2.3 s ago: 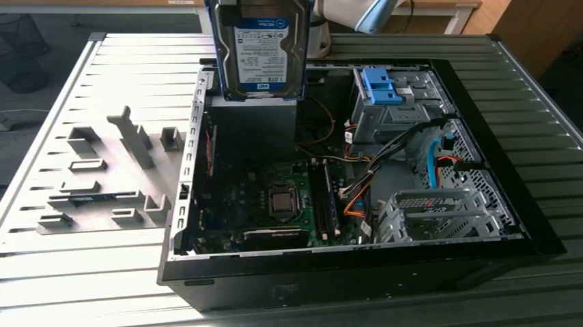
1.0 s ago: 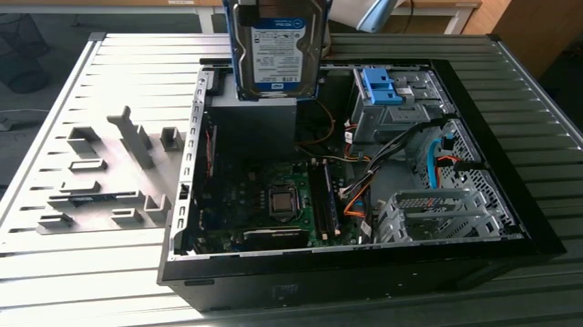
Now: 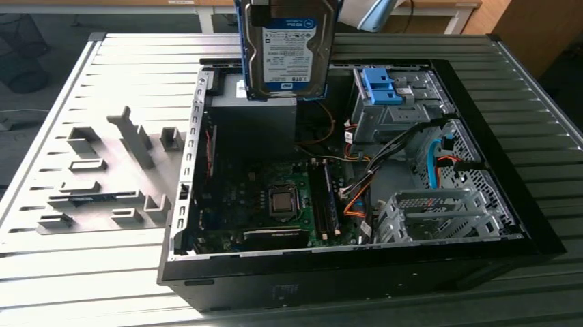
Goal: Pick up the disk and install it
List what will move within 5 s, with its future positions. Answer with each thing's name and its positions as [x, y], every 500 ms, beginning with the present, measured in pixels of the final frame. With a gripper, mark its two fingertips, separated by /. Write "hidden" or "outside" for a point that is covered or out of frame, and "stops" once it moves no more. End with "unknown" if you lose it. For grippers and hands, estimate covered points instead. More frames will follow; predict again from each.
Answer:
hard disk in blue caddy: [288, 47] [289, 51] [290, 57] [297, 58] [307, 59] [311, 59] [312, 62] [315, 65] [322, 65] stops
gripper: [261, 13]/[262, 25] [262, 16]/[262, 30] [262, 22]/[263, 36] [269, 23]/[270, 36] [279, 23]/[281, 36] [285, 23]/[286, 36] [285, 24]/[287, 38] [288, 29]/[290, 43] [297, 29]/[299, 43] stops

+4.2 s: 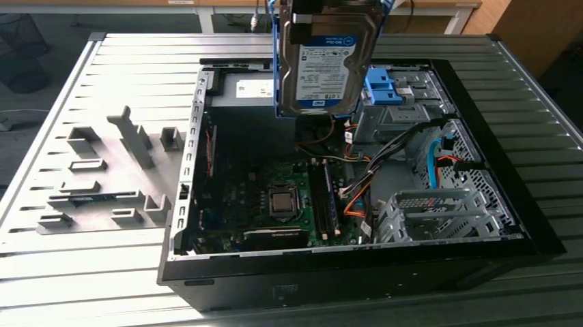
hard disk in blue caddy: [325, 65] [326, 65] [326, 65] [327, 66] [329, 72] [331, 81] [333, 88] [334, 93] [343, 93] [351, 94] [359, 94]
gripper: [297, 29]/[299, 43] [298, 29]/[301, 43] [299, 29]/[301, 43] [299, 29]/[302, 43] [300, 35]/[303, 49] [302, 44]/[305, 60] [304, 54]/[307, 71] [304, 56]/[307, 73] [304, 56]/[307, 73] [316, 56]/[320, 73] [332, 57]/[336, 74]

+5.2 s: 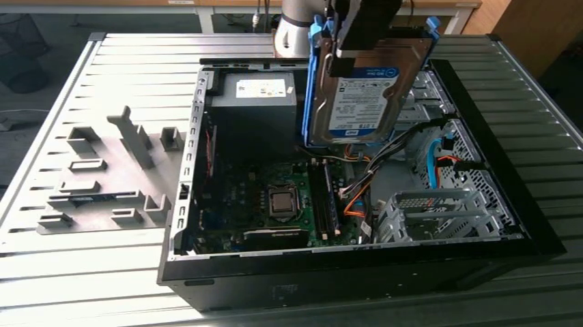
hard disk in blue caddy: [363, 94] [365, 102] [367, 110] [377, 114] [391, 116] [404, 118] [416, 123] [425, 131] [434, 138] stops
gripper: [334, 58]/[338, 74] [335, 64]/[340, 81] [338, 72]/[343, 91] [343, 78]/[348, 97] [361, 78]/[368, 97] [377, 79]/[385, 98] [382, 89]/[390, 109] [388, 99]/[397, 119] [406, 103]/[415, 124] stops

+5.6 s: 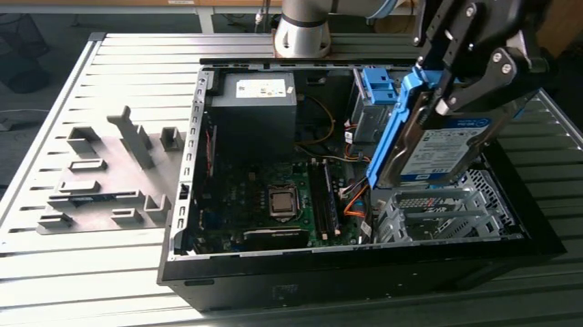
hard disk in blue caddy: [445, 141] [450, 147] [456, 152] [461, 152] [464, 154] [467, 155] [470, 157] [472, 159] [474, 162] [475, 166] [473, 169]
gripper: [417, 103]/[427, 124] [428, 108]/[439, 129] [430, 116]/[441, 138] [438, 117]/[449, 138] [438, 117]/[449, 139] [444, 118]/[456, 139] [448, 121]/[460, 142] [449, 125]/[460, 147] [453, 129]/[465, 151] [455, 132]/[466, 153] [454, 136]/[465, 157]

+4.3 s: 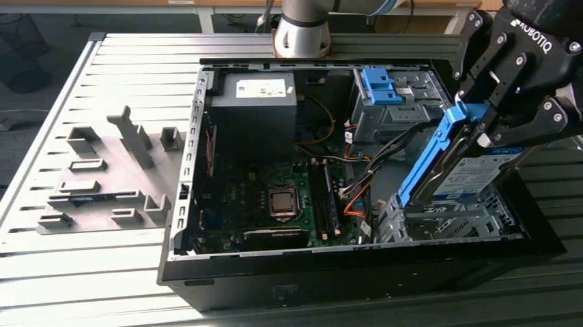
hard disk in blue caddy: [475, 164] [474, 168] [472, 170] [471, 172] [464, 180] [448, 198] [431, 215] [428, 219] stops
gripper: [455, 131]/[466, 152] [454, 134]/[466, 156] [453, 138]/[465, 159] [452, 140]/[463, 162] [452, 140]/[463, 162] [448, 142]/[462, 169] [445, 149]/[456, 173] [444, 170]/[444, 170] [440, 175]/[441, 175] [437, 179]/[437, 179] [434, 183]/[434, 183]

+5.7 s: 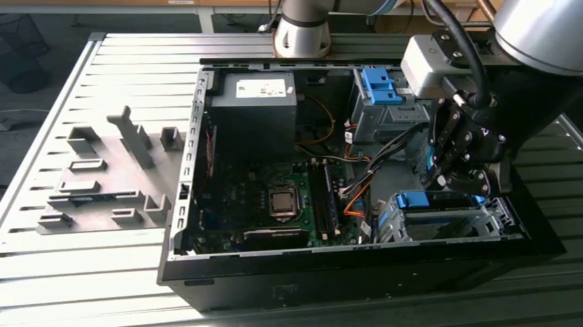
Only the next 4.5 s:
gripper: [431, 186]/[432, 186] [430, 189]/[430, 189] [430, 189]/[430, 189] [430, 189]/[430, 189] [430, 189]/[430, 189] [441, 188]/[441, 189] [456, 187]/[457, 188] [459, 185]/[460, 185] [460, 179]/[460, 179] [460, 175]/[461, 175]

